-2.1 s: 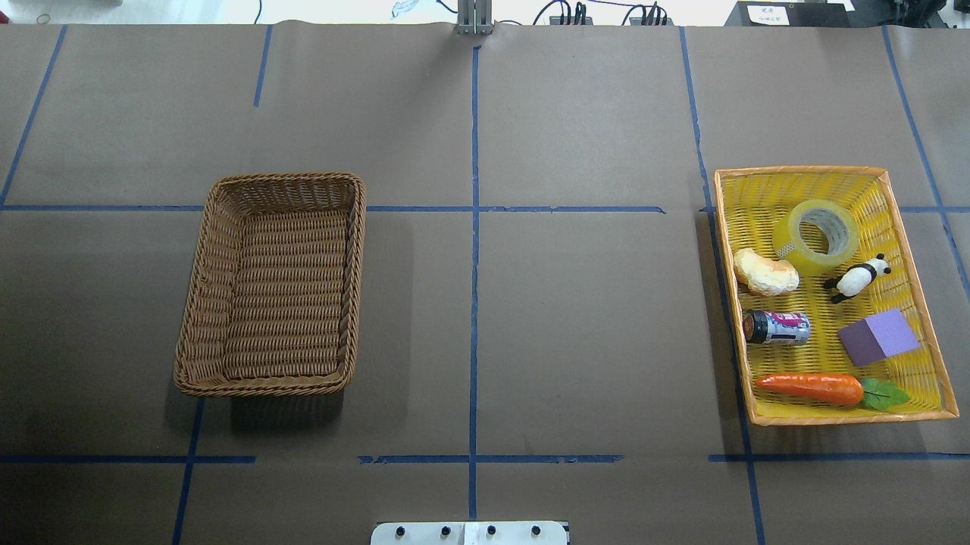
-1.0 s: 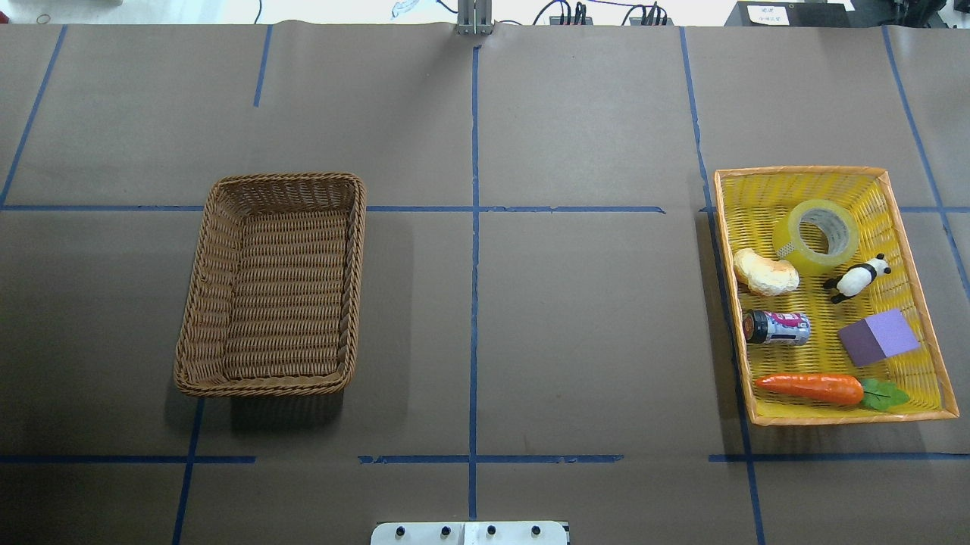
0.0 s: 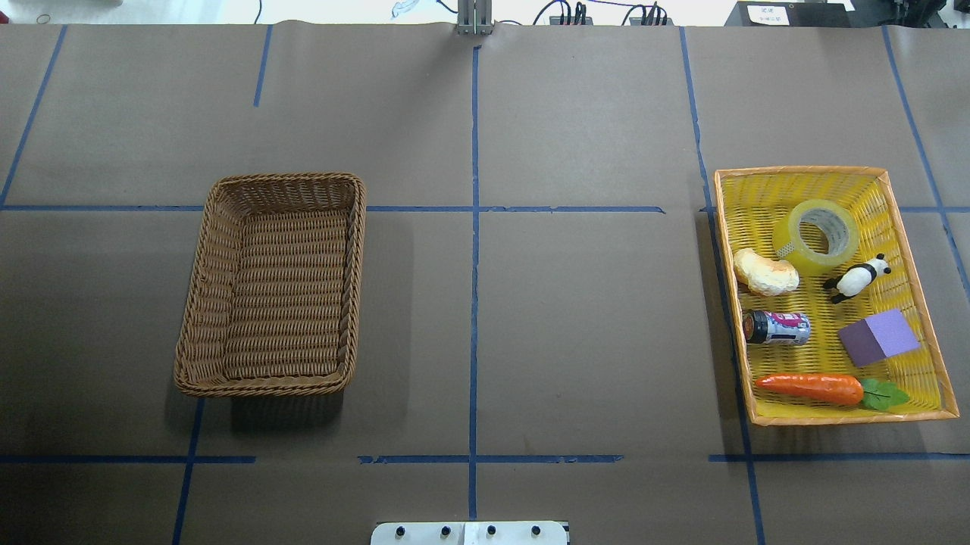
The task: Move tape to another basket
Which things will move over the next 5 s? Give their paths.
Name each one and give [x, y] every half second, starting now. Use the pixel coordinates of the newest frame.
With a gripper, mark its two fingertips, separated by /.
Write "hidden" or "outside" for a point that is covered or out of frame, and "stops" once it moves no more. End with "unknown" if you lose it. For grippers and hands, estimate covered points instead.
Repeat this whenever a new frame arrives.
robot's right gripper: outside outside outside outside outside [894, 163]/[944, 157] [857, 193]/[905, 183] [834, 217]/[881, 205] [817, 224]/[864, 212] [815, 231]/[861, 220] [818, 233]/[852, 225]

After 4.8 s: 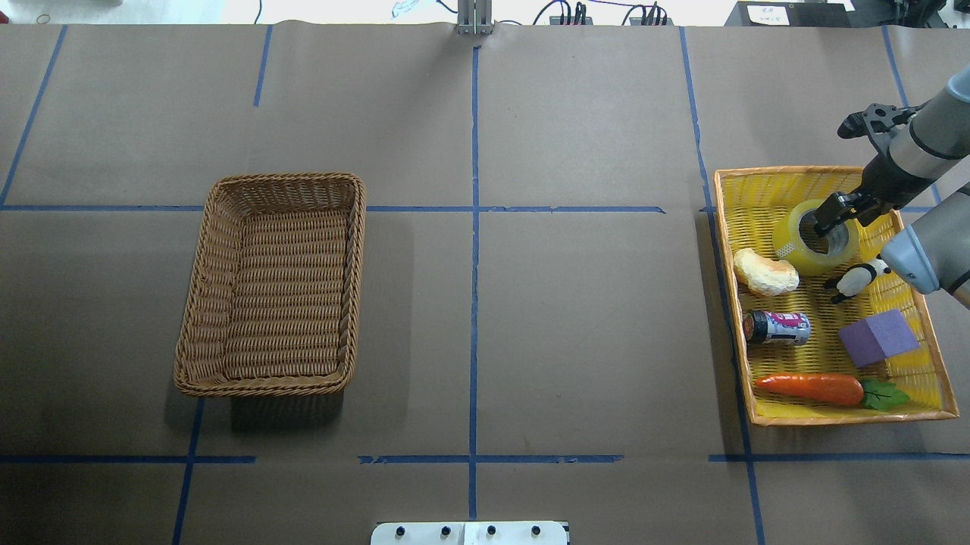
yellowish tape roll: [817, 236] [813, 230] [824, 194] [815, 160] [739, 129] [655, 138] [560, 178] [502, 225] [493, 238] [476, 267] [441, 313]
robot's left gripper: outside outside outside outside outside outside/[13, 154] [83, 190]/[125, 170] [154, 192]/[187, 168] [213, 213]/[230, 176] [293, 240]/[287, 178] [359, 265]/[344, 189]
robot's right gripper: [816, 233]/[858, 222] [825, 230]/[838, 227] [834, 195]/[845, 193] [833, 164]/[843, 163] [754, 138]/[765, 140] [676, 150]/[689, 154] [581, 191]/[593, 197] [519, 237]/[528, 243] [506, 248]/[514, 254] [486, 277]/[493, 283] [454, 322]/[461, 327]

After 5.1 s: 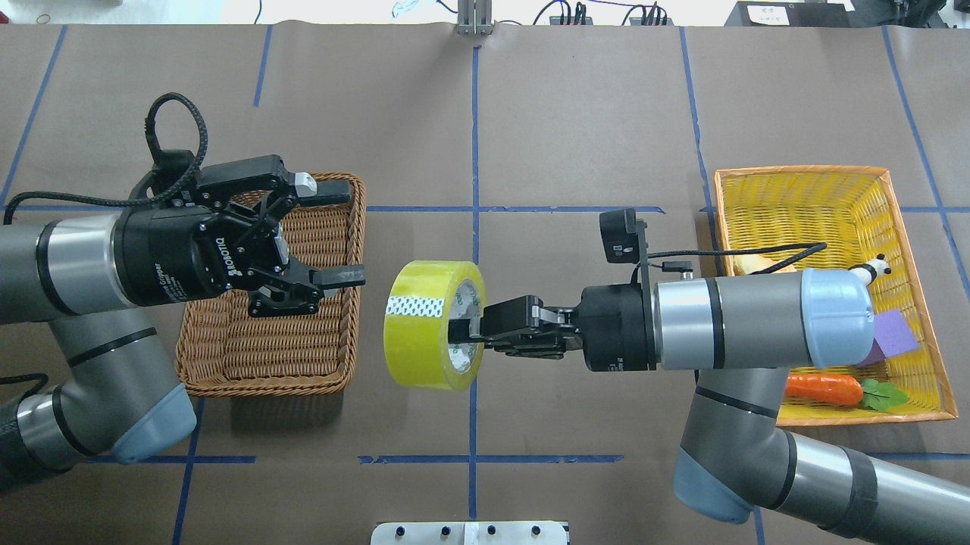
yellowish tape roll: [433, 324] [424, 336] [422, 336] [421, 335] [419, 333] [380, 311] [340, 289] [301, 267] [280, 249] [267, 241] [261, 236]
robot's left gripper: [366, 270]/[350, 194] [393, 296]/[380, 220] [418, 323]/[407, 247] [428, 328]/[419, 255] [439, 306]/[437, 281] [437, 305]/[436, 287] [382, 286]/[380, 268] [323, 243]/[324, 227] [307, 233]/[314, 222] [295, 230]/[305, 223] [291, 232]/[303, 229]
robot's right gripper: [448, 331]/[455, 336] [436, 346]/[444, 350] [432, 348]/[439, 352] [430, 351]/[438, 355] [428, 348]/[441, 356] [428, 346]/[459, 364] [438, 324]/[467, 345] [475, 249]/[512, 275] [512, 213]/[563, 231] [607, 194]/[664, 191] [719, 145]/[778, 129]

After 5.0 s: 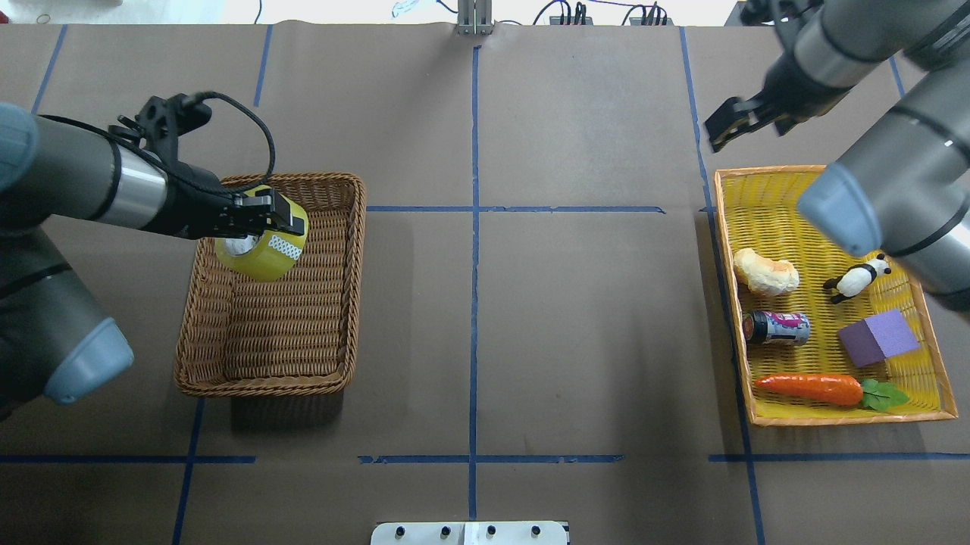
yellowish tape roll: [261, 235] [269, 262] [278, 289] stops
robot's left gripper: [291, 231]/[303, 228] [290, 263]/[303, 264] [299, 289]/[312, 290] [262, 271]/[312, 275] [162, 209]/[220, 215] [20, 178]/[77, 187] outside outside outside outside outside
robot's right gripper: [711, 149]/[771, 133] [818, 110]/[878, 91] [893, 97]/[949, 79] [942, 125]/outside outside outside outside outside stops

